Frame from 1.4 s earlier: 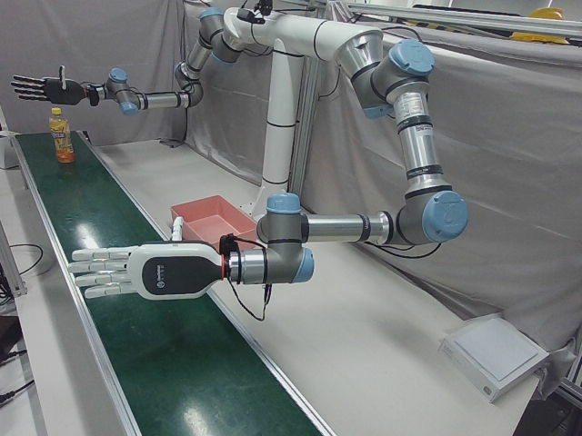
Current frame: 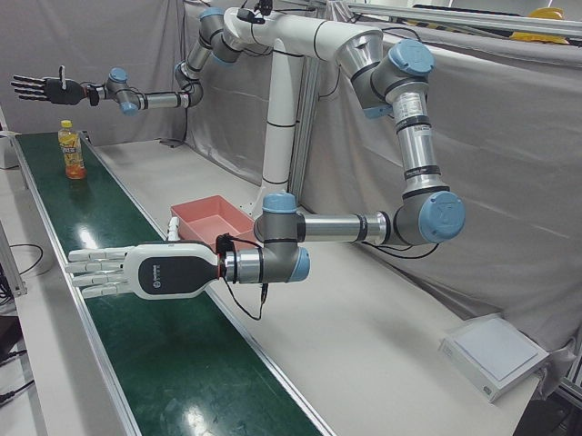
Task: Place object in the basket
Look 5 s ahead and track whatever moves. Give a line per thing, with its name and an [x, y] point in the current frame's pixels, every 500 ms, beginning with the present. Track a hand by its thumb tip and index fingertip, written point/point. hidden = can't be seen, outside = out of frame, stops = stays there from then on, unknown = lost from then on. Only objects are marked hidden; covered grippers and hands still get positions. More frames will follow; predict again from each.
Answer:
yellow-capped orange drink bottle: [72, 151] [76, 157] [80, 163] [84, 169] [89, 176] [93, 183] [98, 191] [104, 199] [109, 208] [115, 218] [122, 214]
right robot hand: [175, 218]/[69, 255] [167, 218]/[62, 255] [159, 217]/[56, 255] [152, 217]/[49, 254] [152, 213]/[52, 247] [151, 209]/[56, 239] [151, 205]/[59, 232] [143, 204]/[52, 227] [142, 201]/[51, 221] [141, 197]/[51, 214] [142, 188]/[63, 201]

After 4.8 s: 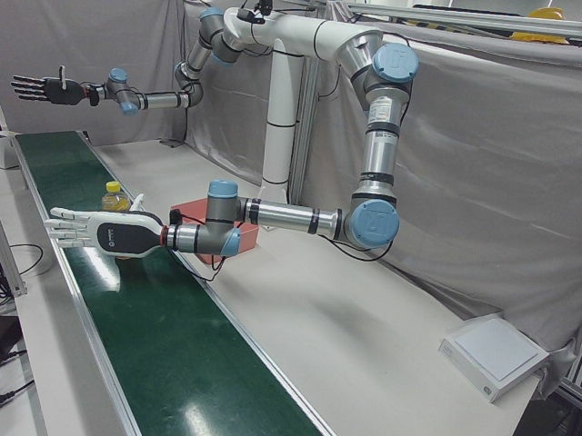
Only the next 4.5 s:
yellow-capped orange drink bottle: [118, 223] [126, 206] [134, 190] [146, 178] [172, 177] [185, 177] [195, 178] [205, 178] [207, 200] [217, 226]
right robot hand: [141, 195]/[51, 211] [144, 181]/[75, 191] [147, 168]/[99, 172] [155, 158]/[125, 158] [179, 159]/[155, 159] [193, 161]/[170, 160] [203, 163]/[181, 161] [213, 164]/[191, 162] [218, 156]/[172, 158] [222, 154]/[165, 160]

